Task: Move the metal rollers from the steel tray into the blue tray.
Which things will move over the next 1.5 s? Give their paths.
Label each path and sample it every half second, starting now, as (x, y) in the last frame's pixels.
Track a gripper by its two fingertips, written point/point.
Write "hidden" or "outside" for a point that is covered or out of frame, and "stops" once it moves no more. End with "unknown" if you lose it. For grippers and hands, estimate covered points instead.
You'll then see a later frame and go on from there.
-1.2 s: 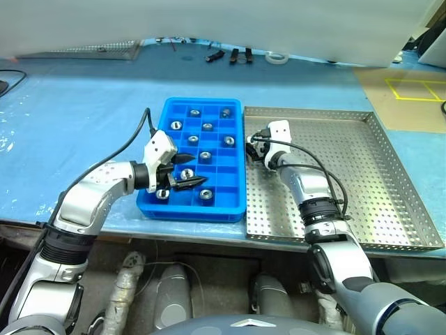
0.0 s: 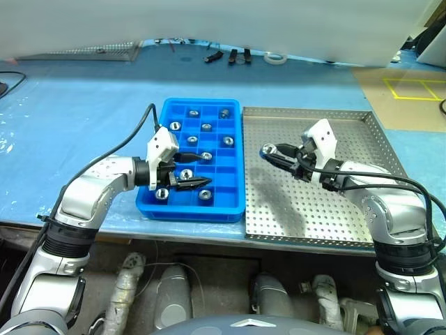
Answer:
silver metal roller: (268, 149) (251, 160) (238, 169) (229, 176)
left gripper: (204, 156)/(212, 180) (199, 159)/(208, 182) (192, 160)/(202, 183) (188, 163)/(199, 184)
right gripper: (261, 154)/(270, 146) (245, 162)/(255, 149) (234, 166)/(246, 148) (230, 167)/(245, 144)

